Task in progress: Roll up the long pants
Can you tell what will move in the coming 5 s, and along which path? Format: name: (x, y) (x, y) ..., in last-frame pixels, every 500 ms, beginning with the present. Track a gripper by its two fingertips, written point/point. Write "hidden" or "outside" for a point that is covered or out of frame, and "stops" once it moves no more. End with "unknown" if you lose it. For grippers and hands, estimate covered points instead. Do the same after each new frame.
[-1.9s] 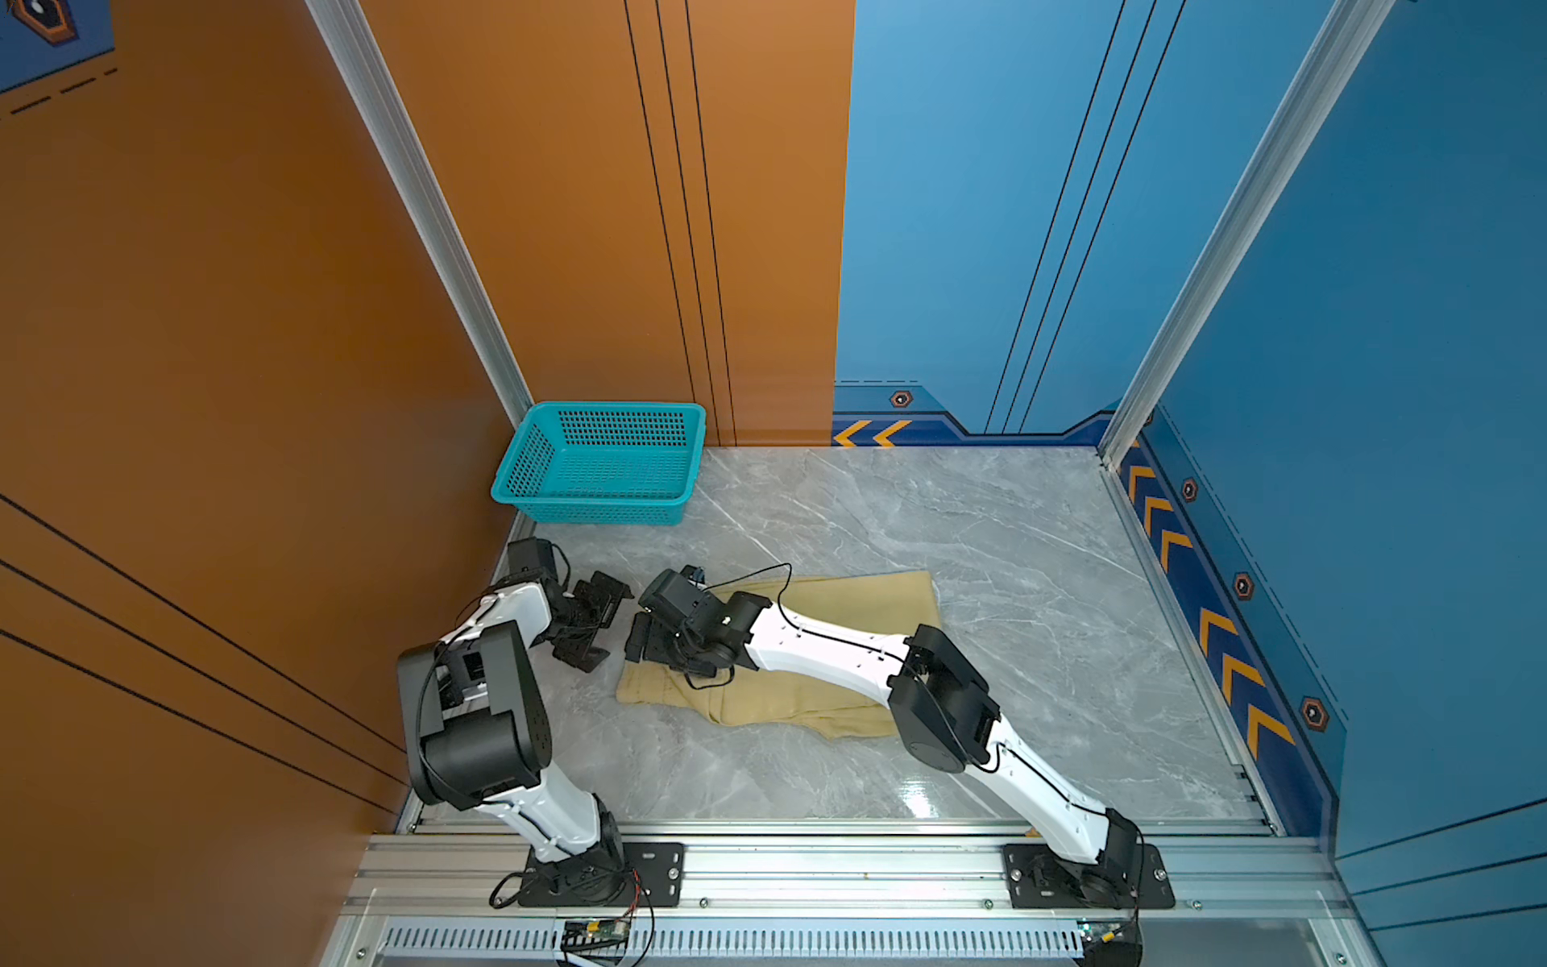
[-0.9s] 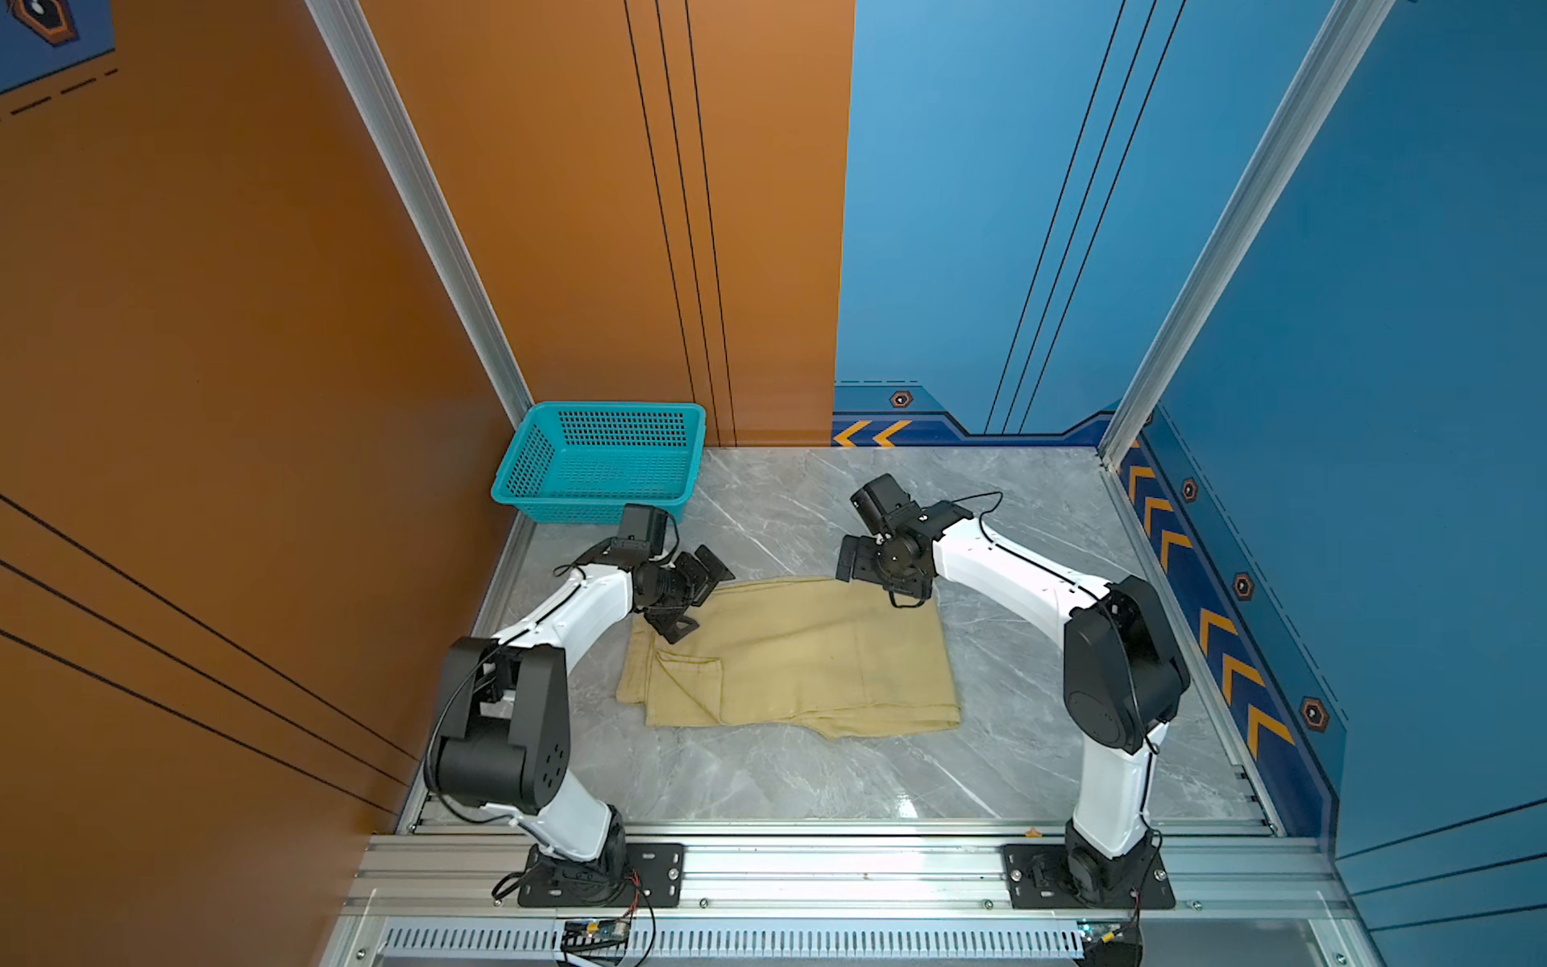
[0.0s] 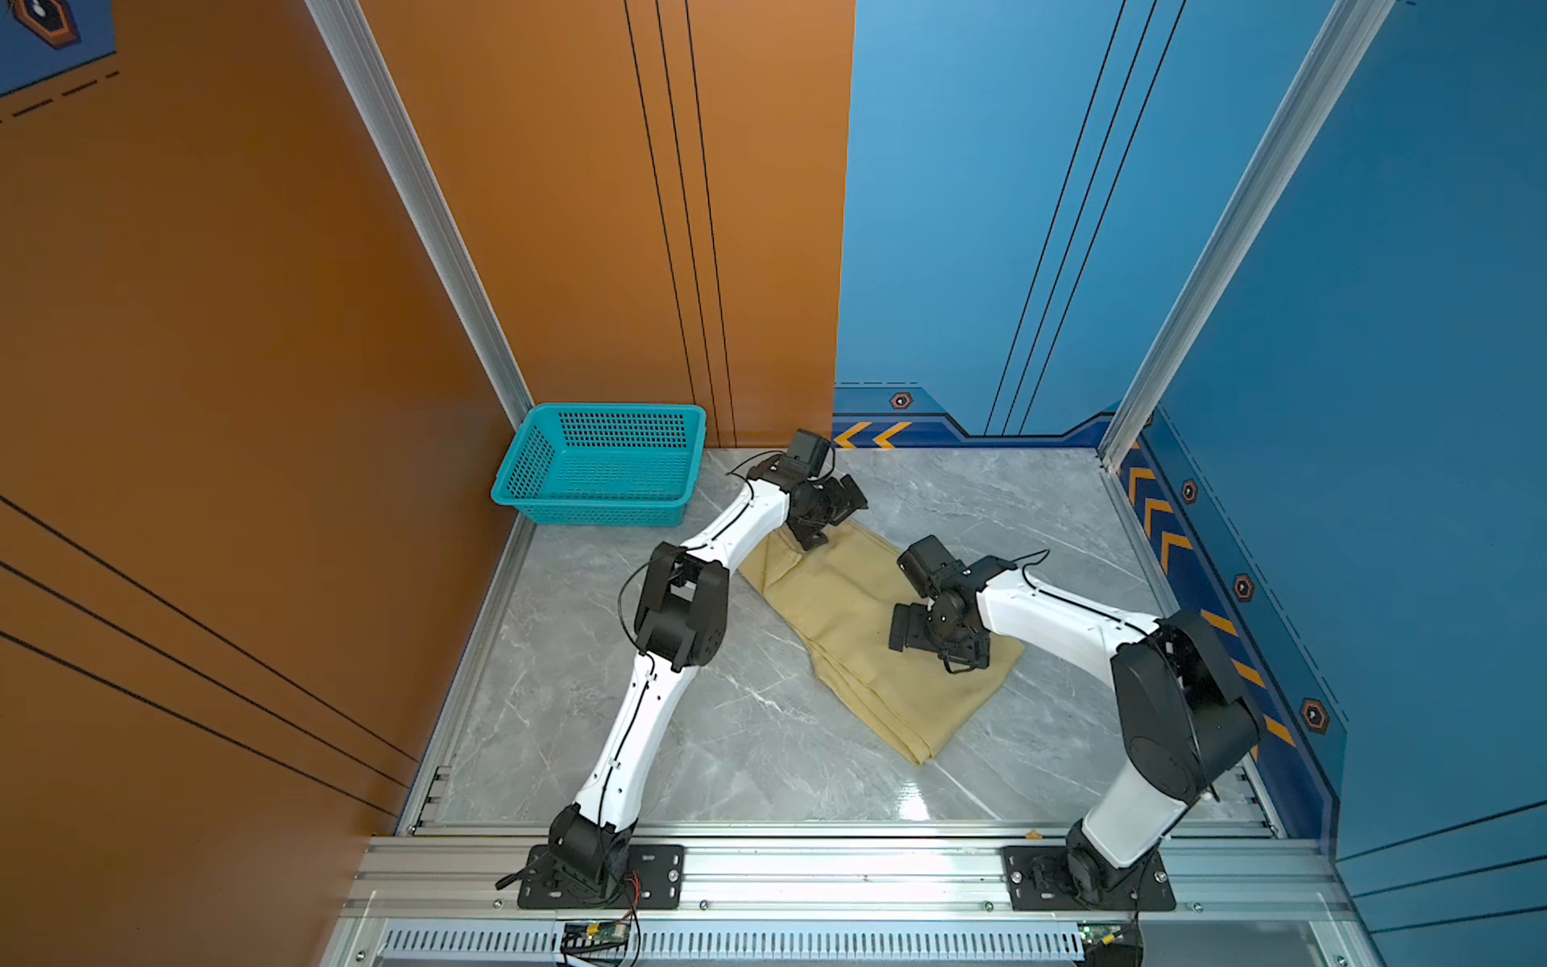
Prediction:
khaki long pants: (880, 633) (882, 622) (882, 614) (882, 614) (880, 613) (862, 606) (816, 591) (790, 578) stops
robot's left gripper: (828, 535)/(867, 503) (837, 526)/(873, 493) (762, 541)/(801, 509) (816, 556)/(865, 531) (814, 554)/(858, 529) (814, 530)/(853, 500) (824, 512)/(862, 484) (814, 519)/(853, 492) (764, 557)/(810, 525) (735, 634)/(785, 606) (722, 645)/(771, 617)
robot's right gripper: (899, 643)/(959, 655) (828, 650)/(888, 653) (877, 601)/(938, 611) (932, 623)/(993, 627) (938, 651)/(1001, 654) (863, 682)/(923, 674) (753, 646)/(810, 639) (745, 620)/(801, 606) (795, 642)/(845, 602) (810, 709)/(842, 653) (829, 699)/(849, 645)

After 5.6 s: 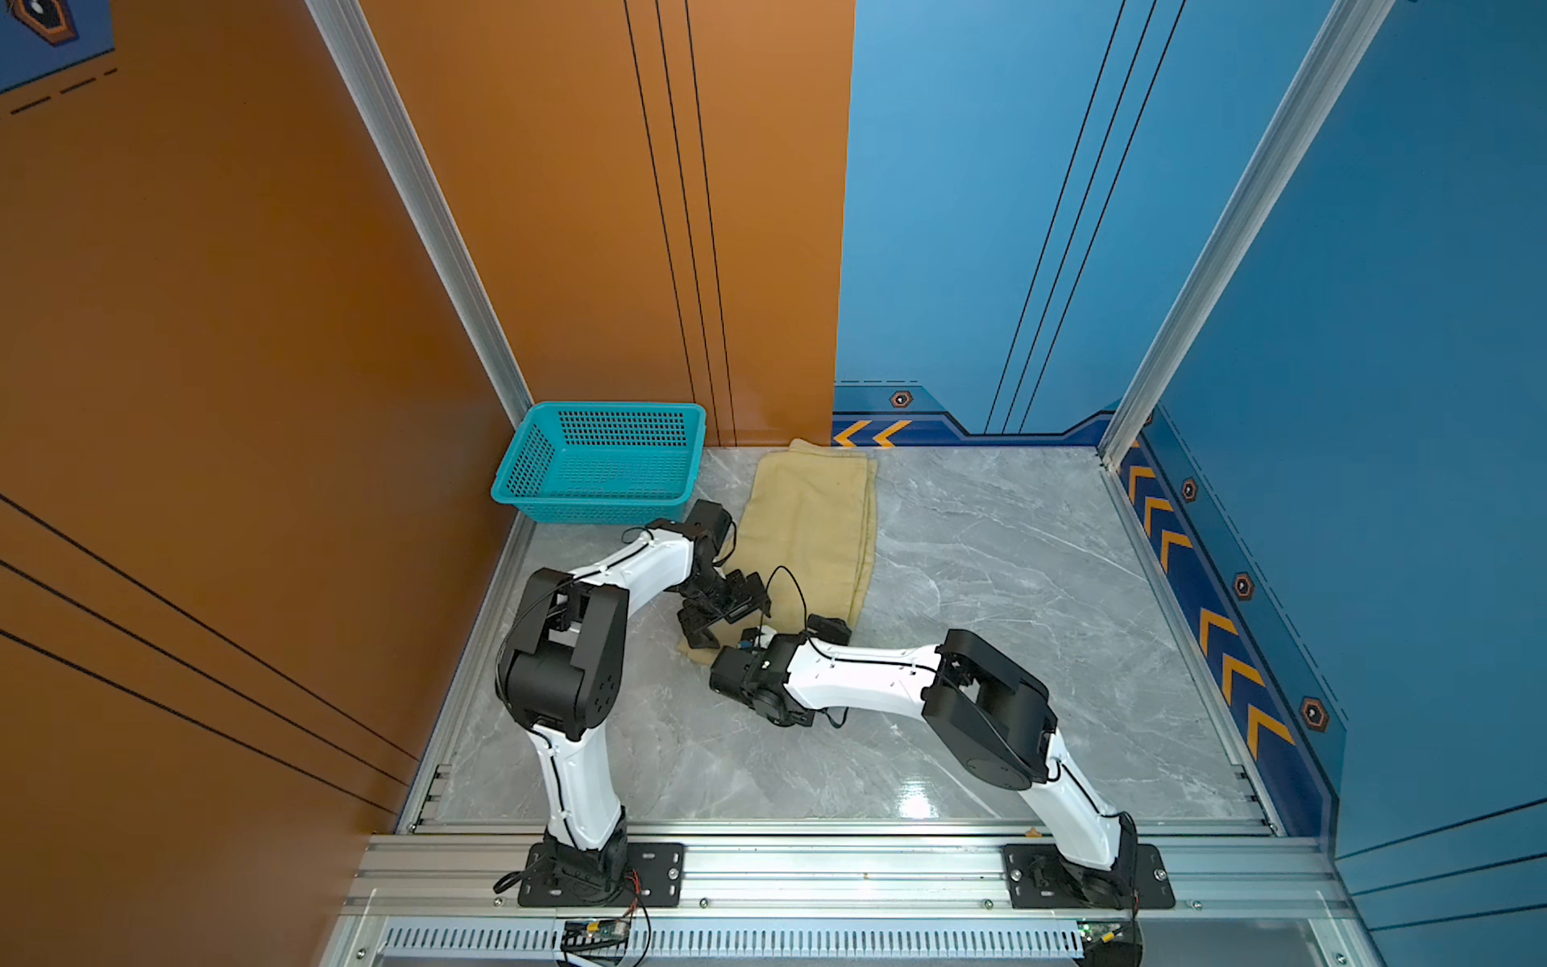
robot's left gripper: (718, 644)/(767, 615) (708, 642)/(755, 611) (708, 642)/(755, 610) (708, 642)/(755, 609) (708, 642)/(755, 609) (707, 642)/(753, 609) (702, 642)/(748, 609) (688, 635)/(733, 600) (668, 589)/(707, 549) (661, 607)/(705, 568) (682, 665)/(729, 629)
robot's right gripper: (826, 674)/(841, 624) (825, 675)/(836, 628) (812, 672)/(818, 625) (812, 674)/(819, 627) (824, 657)/(832, 616) (819, 660)/(821, 633) (819, 657)/(820, 641) (809, 673)/(811, 669) (804, 709)/(808, 706) (802, 690)/(806, 690) (791, 691)/(795, 692)

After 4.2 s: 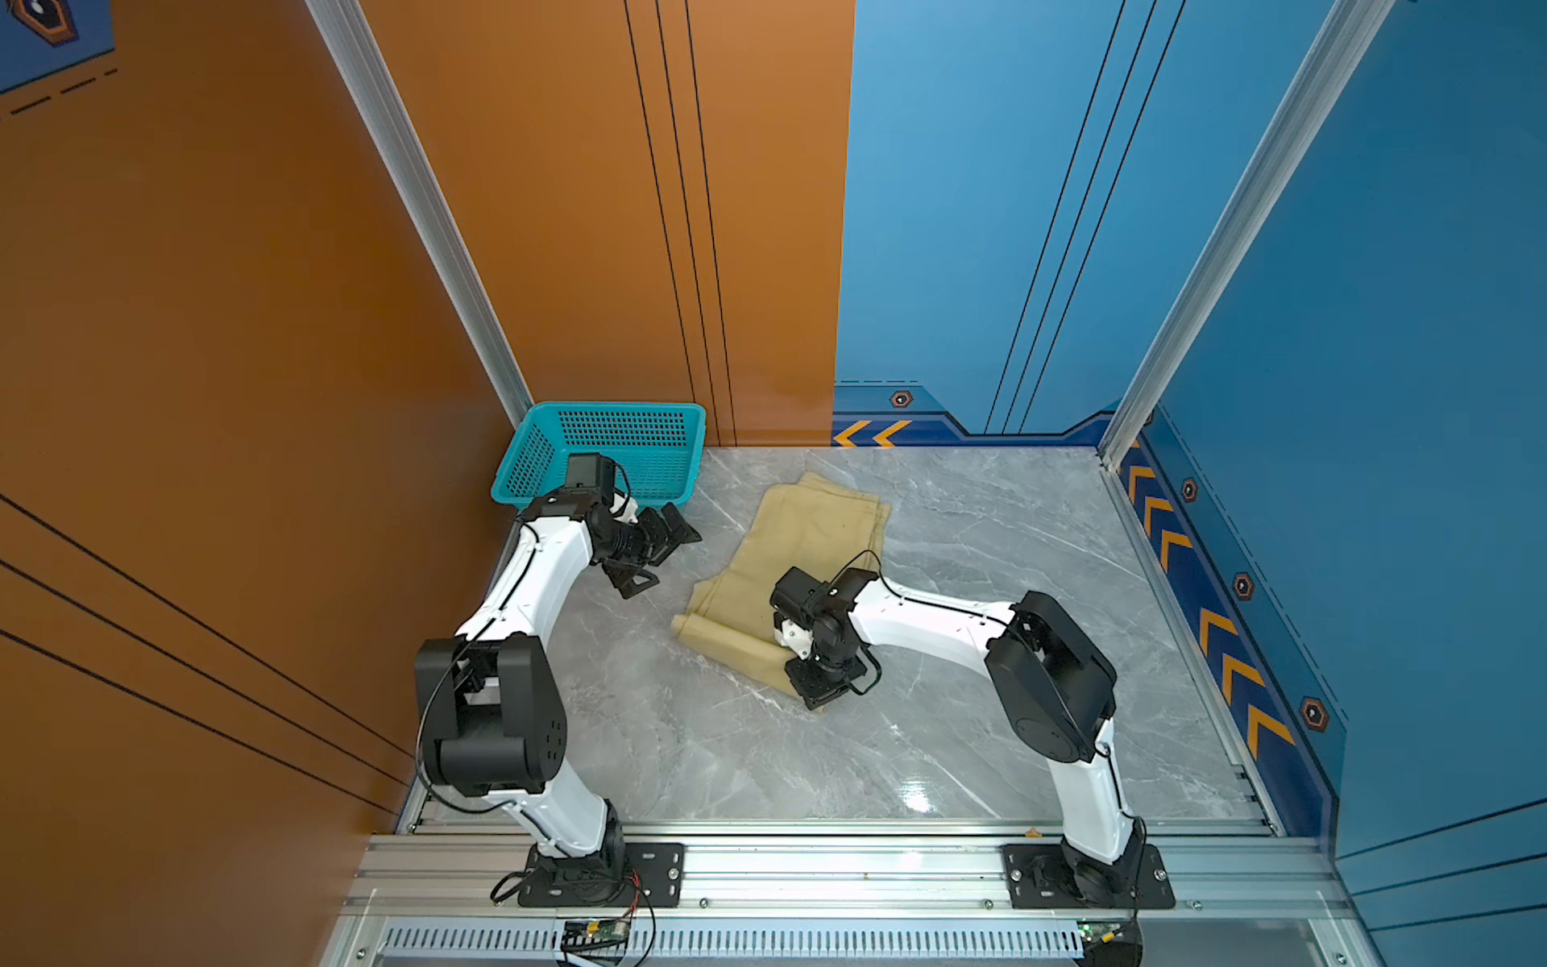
robot's left gripper: (659, 578)/(699, 537) (669, 653)/(713, 614) (688, 642)/(735, 608) (692, 637)/(738, 605) (715, 613)/(750, 577) (716, 612)/(749, 578) (724, 606)/(748, 578) (737, 598)/(751, 574) (737, 596)/(746, 579) (735, 600)/(738, 594) (732, 610)/(734, 603)
robot's right gripper: (809, 706)/(813, 704) (793, 687)/(797, 688) (793, 686)/(797, 687) (792, 679)/(796, 680) (792, 680)/(796, 681) (790, 678)/(793, 680) (791, 679)/(793, 681) (792, 679)/(794, 681) (792, 677)/(795, 680) (785, 665)/(815, 688) (805, 678)/(852, 632)

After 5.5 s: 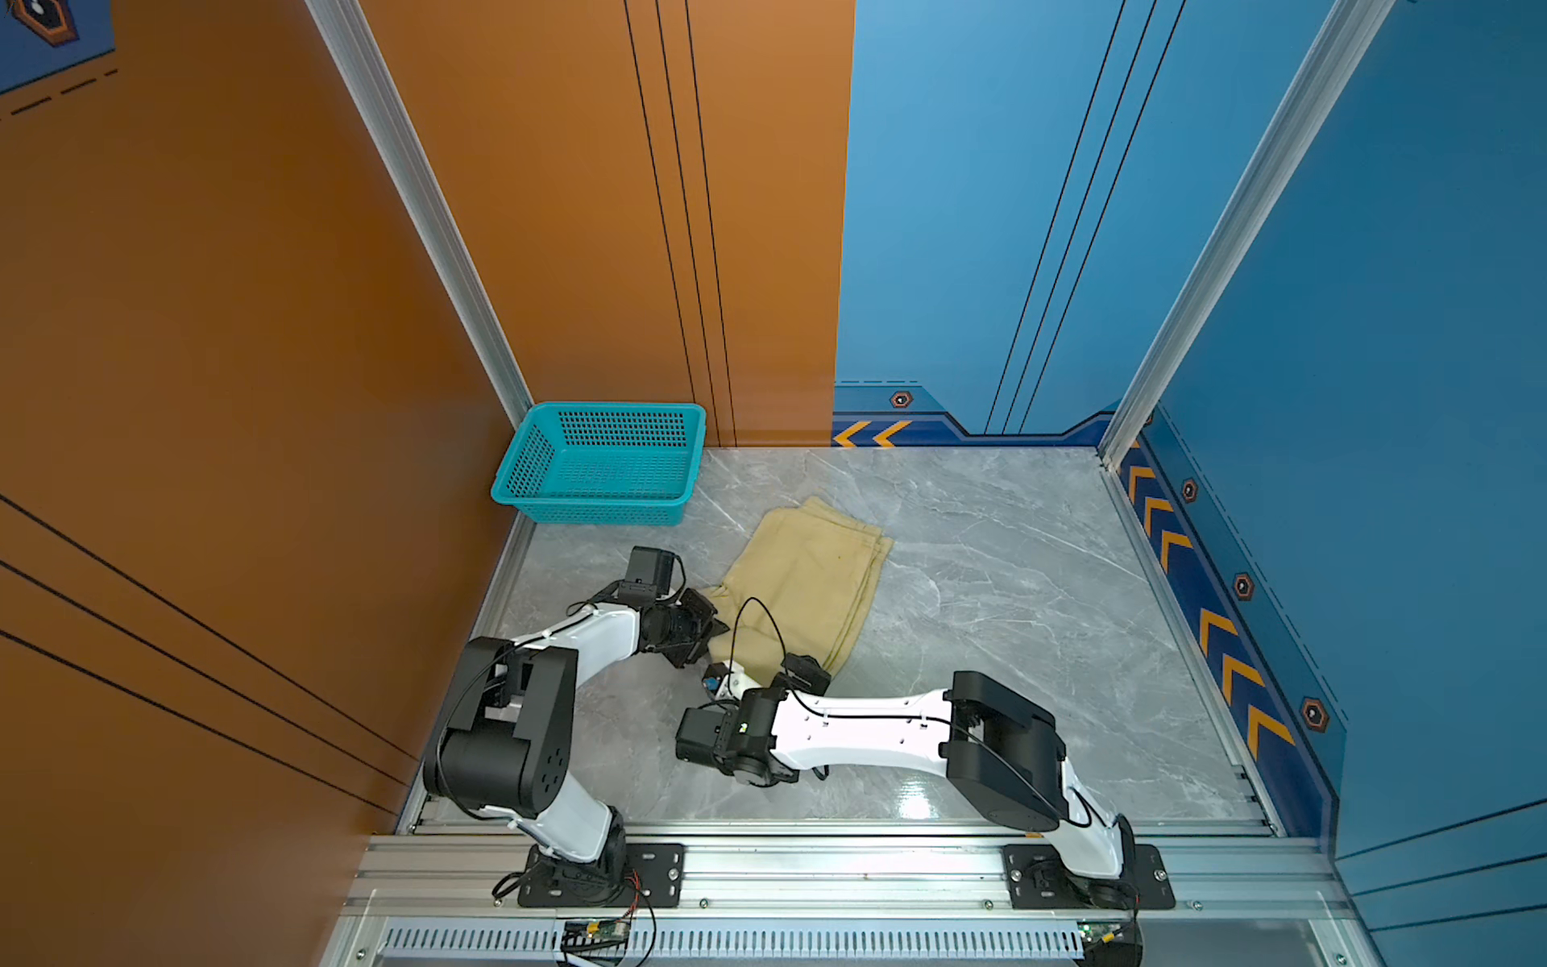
khaki long pants: (798, 597) (798, 607) (792, 607) (786, 607) (787, 606) (789, 605) (788, 604) (782, 607) (775, 611) stops
robot's left gripper: (723, 637)/(728, 629) (722, 641)/(727, 633) (720, 634)/(724, 626) (708, 640)/(712, 631) (704, 637)/(708, 629) (703, 635)/(707, 626) (714, 639)/(718, 631) (697, 648)/(701, 639) (682, 642)/(687, 632) (647, 576)/(664, 548) (660, 593)/(679, 566)
robot's right gripper: (783, 714)/(810, 660) (737, 749)/(766, 699) (764, 699)/(786, 660) (767, 686)/(780, 657) (751, 683)/(759, 665) (760, 665)/(762, 662) (787, 666)/(791, 662) (776, 675)/(781, 670) (758, 676)/(764, 671) (782, 715)/(788, 713) (798, 676)/(805, 677)

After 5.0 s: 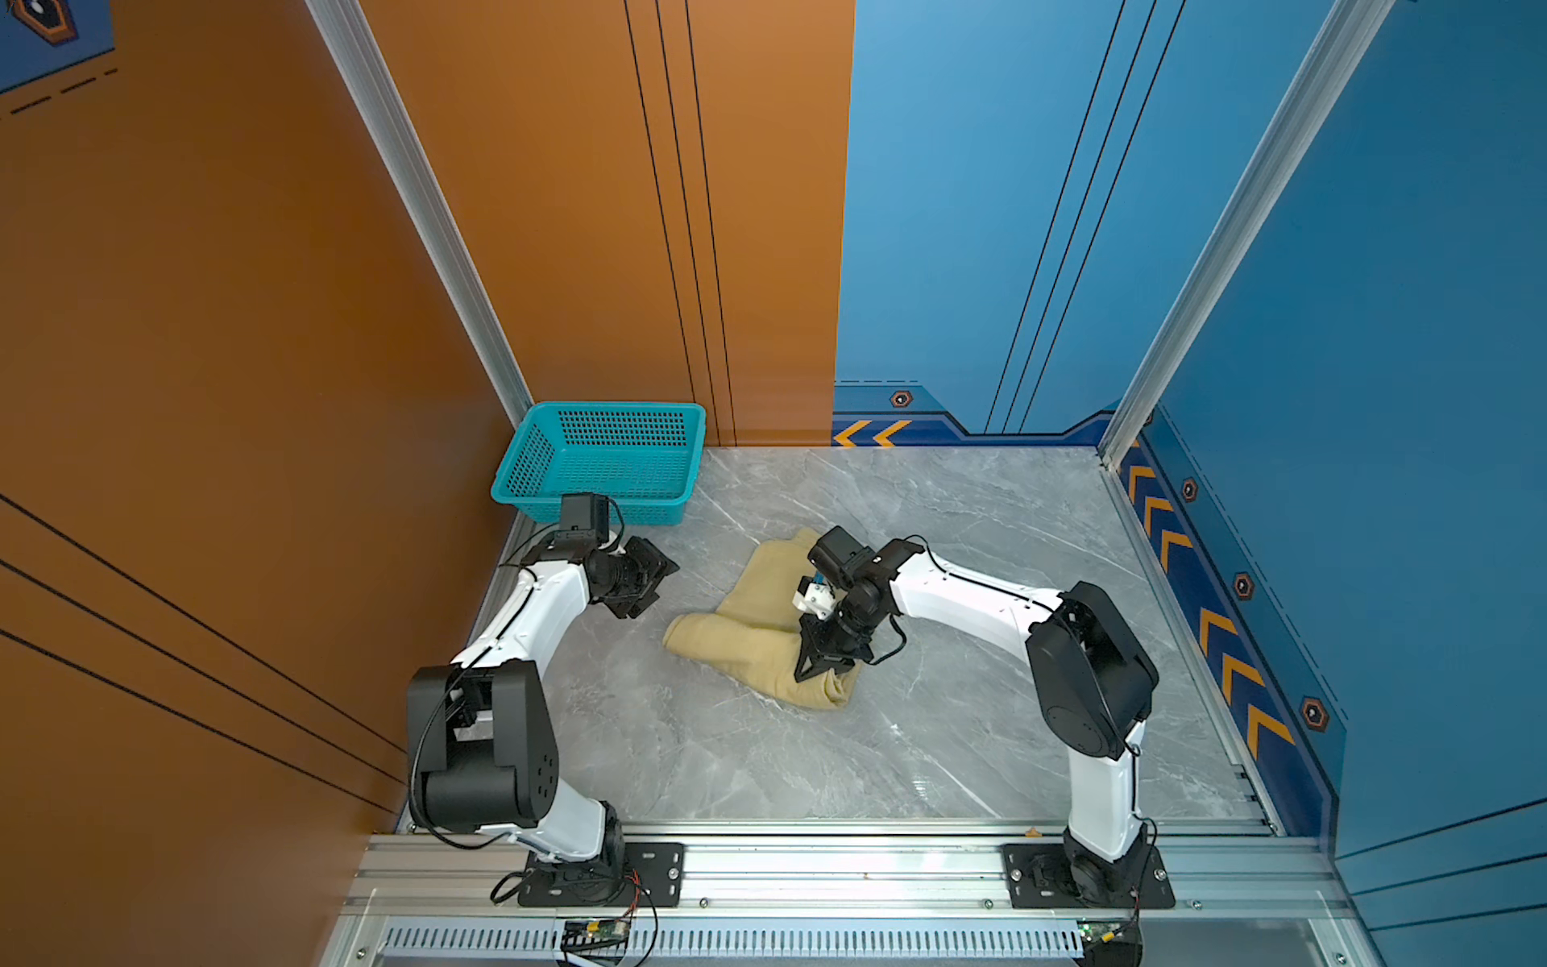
khaki long pants: (776, 621) (785, 621) (784, 616) (783, 611) (783, 609) (786, 607) (788, 604) (793, 602) (815, 592) (819, 606) (814, 607)
robot's left gripper: (658, 594)/(678, 566) (683, 629)/(712, 596) (697, 674)/(731, 638) (714, 651)/(744, 614) (735, 628)/(752, 597) (746, 615)/(757, 595) (753, 610)/(761, 595) (756, 604)/(761, 592) (761, 604)/(768, 593) (759, 620)/(766, 609) (755, 618)/(763, 607)
robot's right gripper: (797, 678)/(804, 679) (809, 682)/(816, 685) (795, 671)/(802, 676) (793, 667)/(801, 673) (791, 664)/(799, 672) (792, 665)/(801, 675) (788, 650)/(826, 675) (806, 643)/(862, 624) (779, 696)/(821, 648) (791, 684)/(824, 642) (809, 666)/(820, 651)

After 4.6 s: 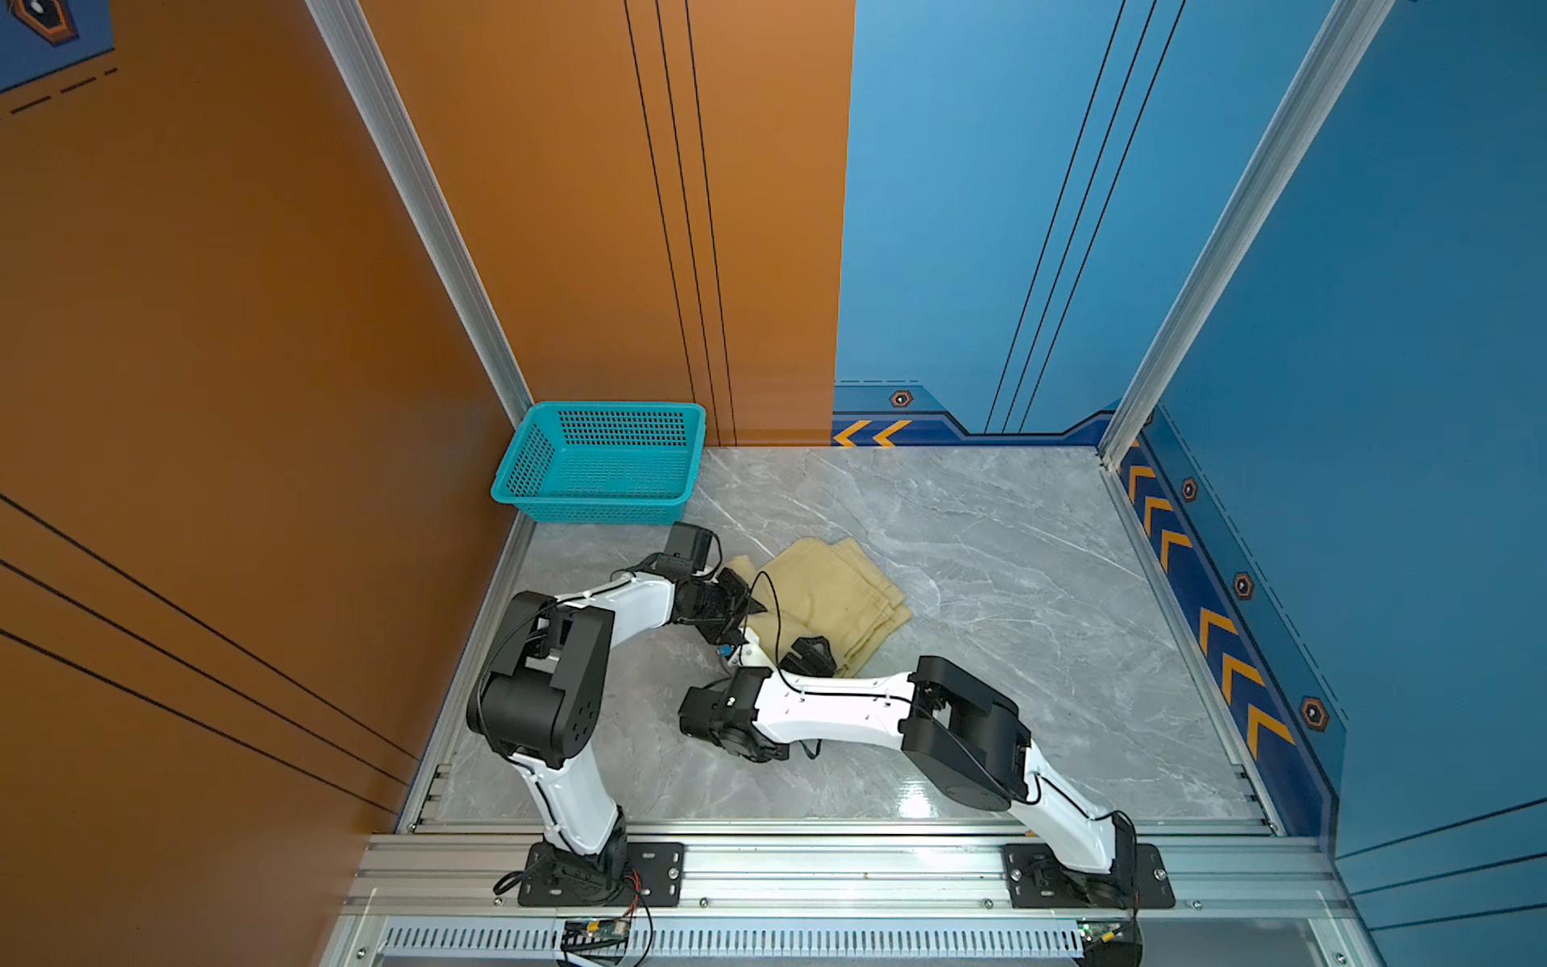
robot's left gripper: (758, 621)/(766, 610) (753, 620)/(760, 608) (729, 625)/(748, 595) (711, 607)/(739, 569) (734, 613)/(763, 579) (755, 612)/(781, 579) (766, 606)/(788, 575) (774, 614)/(795, 587) (794, 601)/(812, 576) (819, 597)/(833, 581) (820, 594)/(825, 587)
robot's right gripper: (796, 677)/(824, 640) (810, 666)/(821, 652) (811, 693)/(825, 678) (817, 681)/(837, 674) (789, 667)/(806, 672) (798, 664)/(811, 676) (808, 662)/(817, 682) (817, 658)/(821, 679) (818, 654)/(820, 678) (818, 653)/(820, 677) (805, 642)/(824, 678)

